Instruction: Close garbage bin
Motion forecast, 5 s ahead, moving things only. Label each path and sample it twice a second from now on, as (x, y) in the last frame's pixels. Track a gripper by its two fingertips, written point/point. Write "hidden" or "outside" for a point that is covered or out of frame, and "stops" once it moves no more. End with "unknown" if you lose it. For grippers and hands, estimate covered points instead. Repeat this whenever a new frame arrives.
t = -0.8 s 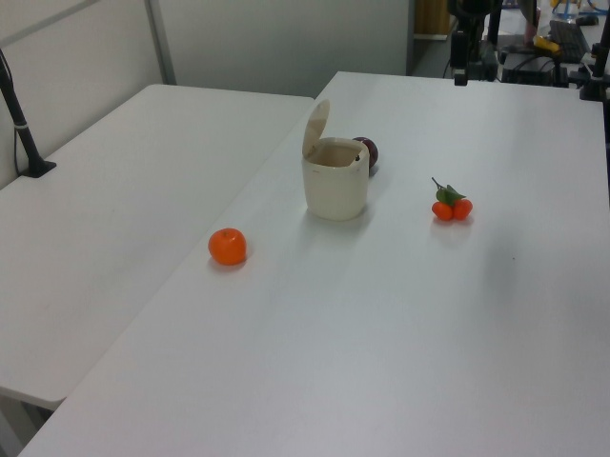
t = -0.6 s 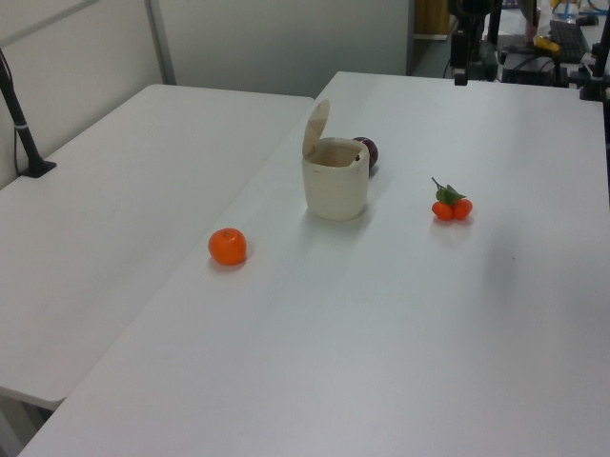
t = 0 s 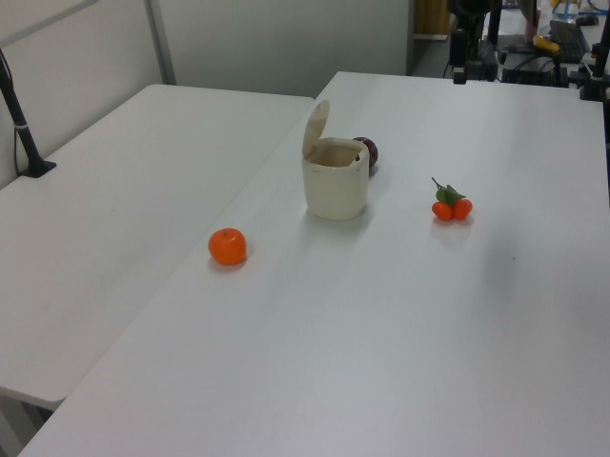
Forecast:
cream garbage bin lid: (315, 129) (315, 129) (315, 129) (315, 129) (315, 129) (315, 129) (315, 129) (315, 129) (317, 129) (326, 133) (330, 143)
gripper: (471, 61)/(459, 83) (471, 61)/(459, 84) (467, 75)/(463, 82) (463, 80)/(463, 81) (419, 74)/(419, 74) (355, 73)/(355, 73) (315, 83)/(315, 83) (308, 94)/(308, 94) (314, 101)/(314, 102) (333, 116)/(333, 116) (354, 134)/(354, 134)

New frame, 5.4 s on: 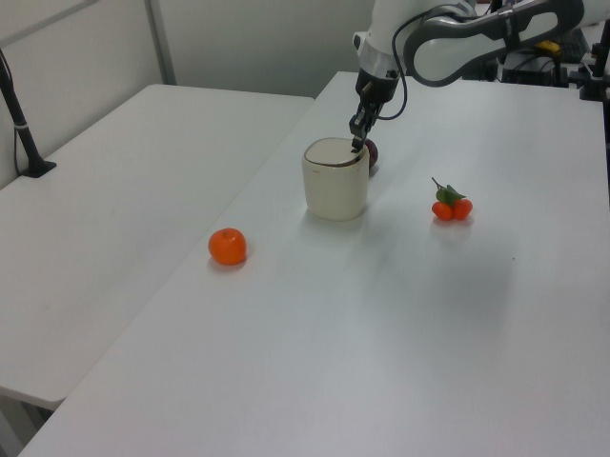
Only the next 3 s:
gripper: (357, 146)/(357, 146) (357, 151)/(357, 152) (357, 152)/(357, 152) (357, 151)/(357, 152) (373, 136)/(373, 136) (421, 121)/(421, 121) (466, 98)/(465, 99)

